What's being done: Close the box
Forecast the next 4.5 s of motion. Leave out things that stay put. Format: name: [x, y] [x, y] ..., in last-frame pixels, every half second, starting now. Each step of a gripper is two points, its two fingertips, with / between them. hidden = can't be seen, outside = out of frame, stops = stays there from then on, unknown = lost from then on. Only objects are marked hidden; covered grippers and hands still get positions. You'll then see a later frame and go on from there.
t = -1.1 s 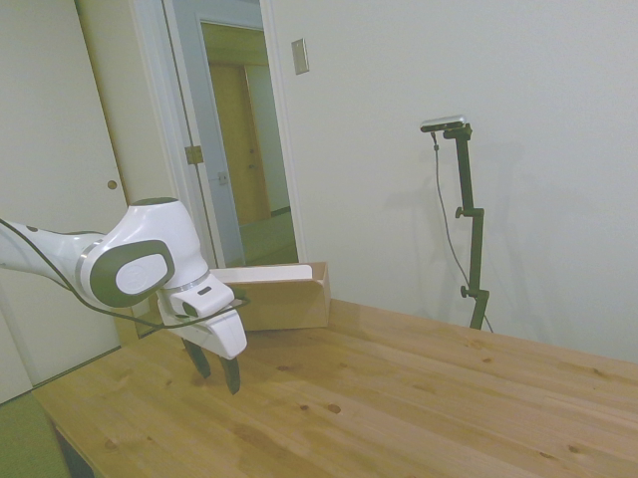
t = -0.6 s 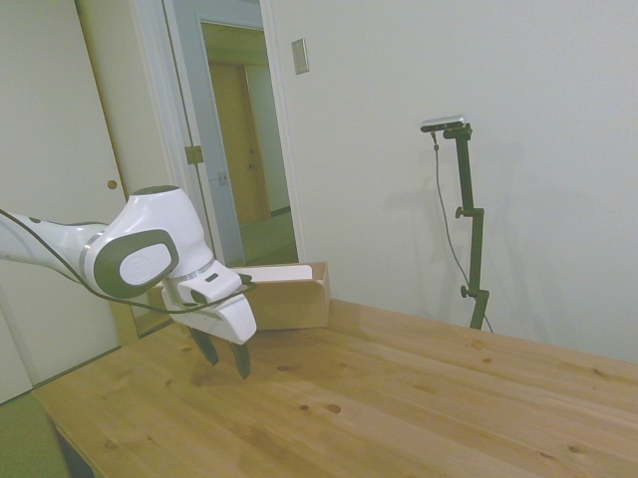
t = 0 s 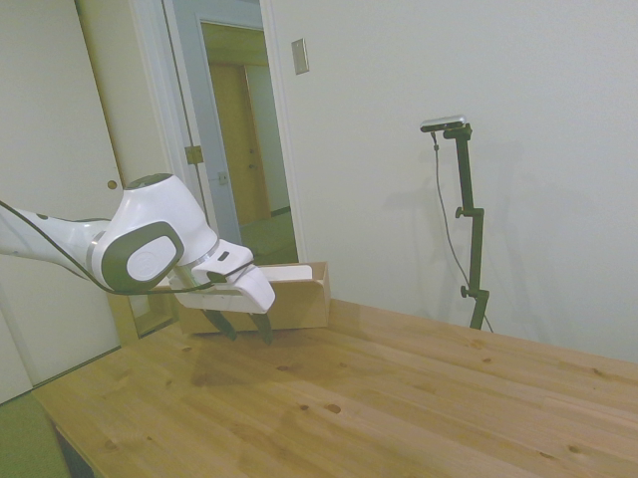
brown cardboard box: [249, 298] [249, 298] [249, 298] [247, 291] [246, 283] [248, 280] [250, 278] [251, 280] [252, 286] [254, 292]
gripper: [269, 340]/[236, 336] [258, 330]/[223, 328] [241, 292]/[207, 292] [238, 255]/[208, 258] [255, 227]/[226, 231] [280, 213]/[253, 217] [292, 211]/[266, 216] [297, 218]/[272, 223] [290, 206]/[266, 214] [260, 211]/[236, 215]

